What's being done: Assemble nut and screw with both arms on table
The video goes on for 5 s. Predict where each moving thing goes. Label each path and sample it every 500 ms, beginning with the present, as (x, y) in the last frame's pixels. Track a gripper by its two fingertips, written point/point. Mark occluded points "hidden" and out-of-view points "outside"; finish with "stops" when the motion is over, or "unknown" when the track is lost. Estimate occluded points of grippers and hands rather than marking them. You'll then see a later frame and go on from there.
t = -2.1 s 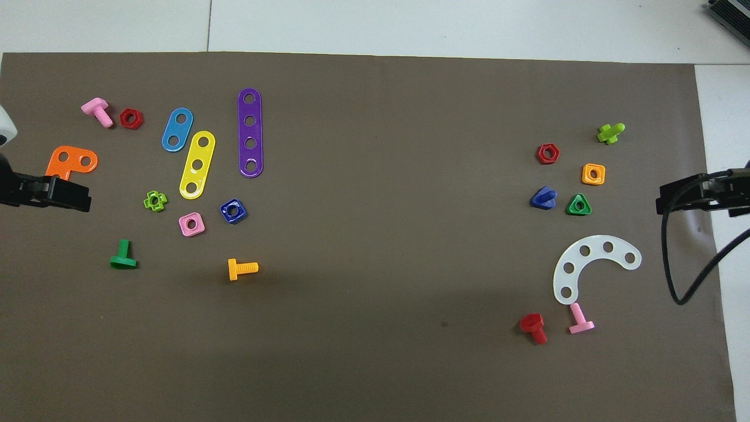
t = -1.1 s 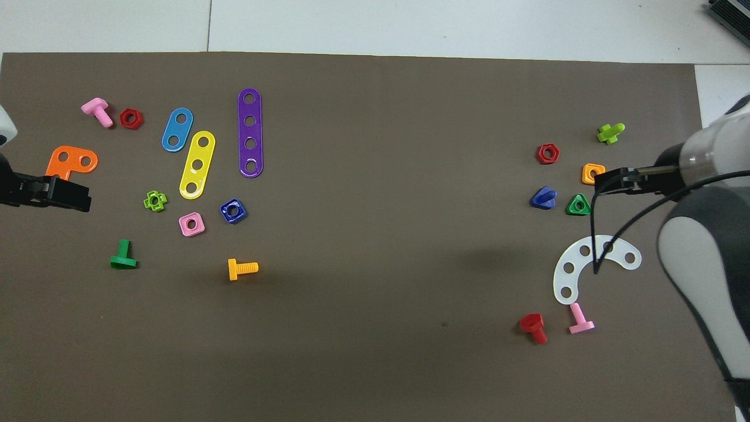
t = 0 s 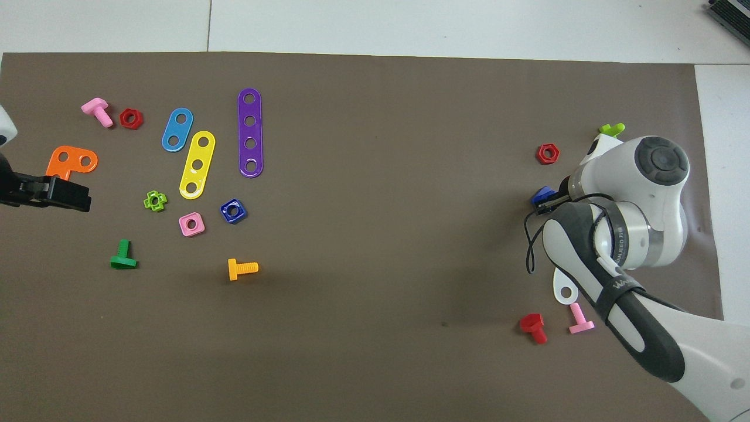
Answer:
blue triangular-head screw: (544, 198) (544, 198) (544, 197) (543, 198) (521, 187) (457, 193) hidden hidden hidden (335, 202) (335, 202)
robot's left gripper: (81, 203)/(15, 199) (81, 203)/(15, 199) (81, 203)/(15, 199) (81, 203)/(15, 199) (87, 194)/(20, 197) (108, 190)/(43, 193) (121, 194)/(62, 198) (165, 170)/(115, 178) (192, 165)/(147, 176) (231, 178)/(194, 192) (245, 191)/(213, 205)
robot's right gripper: (562, 201)/(539, 208) (556, 200)/(537, 205) (555, 197)/(537, 203) (553, 199)/(546, 202) (532, 186)/(523, 188) (401, 210)/(392, 210) (337, 214)/(328, 213) (339, 205)/(331, 204) (360, 196)/(325, 192) (499, 148)/(449, 143) (635, 159)/(577, 156)

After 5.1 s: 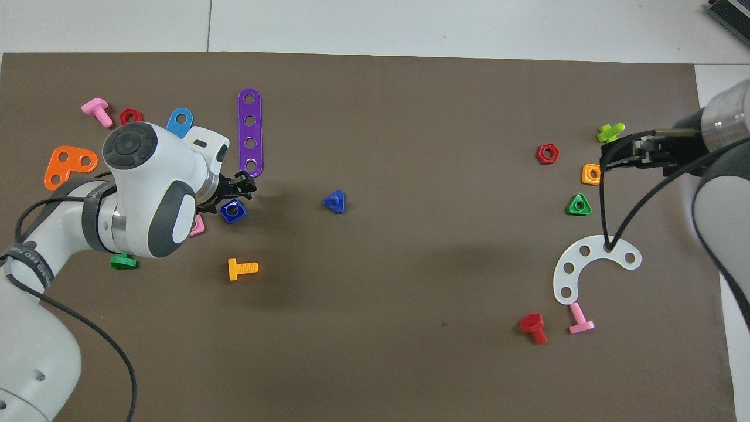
blue square nut: (233, 211) (233, 211) (233, 211) (233, 211) (253, 188) (274, 165) (322, 173) (332, 185) (334, 194) (334, 196) (333, 200)
robot's left gripper: (245, 193)/(213, 206) (245, 199)/(216, 212) (242, 202)/(220, 212) (239, 204)/(220, 212) (237, 193)/(217, 200) (280, 158)/(259, 163) (335, 170)/(313, 173) (338, 187)/(317, 189) (337, 190)/(316, 192) stops
robot's right gripper: (664, 169)/(605, 165) (688, 198)/(628, 195) (709, 211)/(650, 209) (718, 210)/(656, 209) (706, 211)/(643, 208) stops

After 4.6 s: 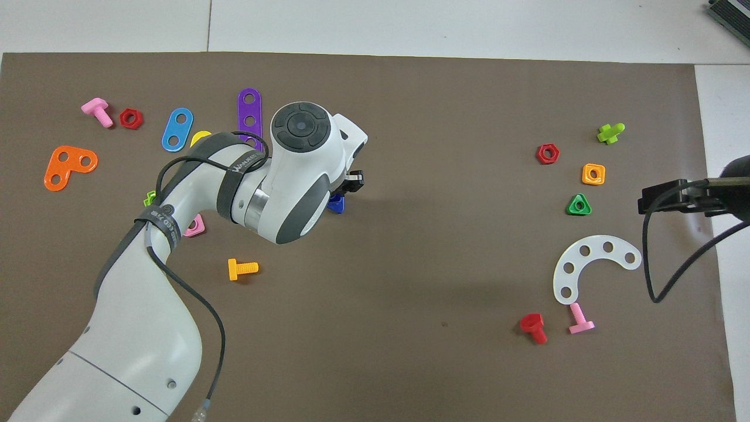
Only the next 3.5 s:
robot's left gripper: (342, 189)/(321, 192) (339, 195)/(319, 198) (343, 195)/(316, 199) (337, 171)/(294, 179) (224, 118)/(176, 128) (160, 140)/(105, 149) (139, 159)/(76, 167) (131, 152)/(67, 157)

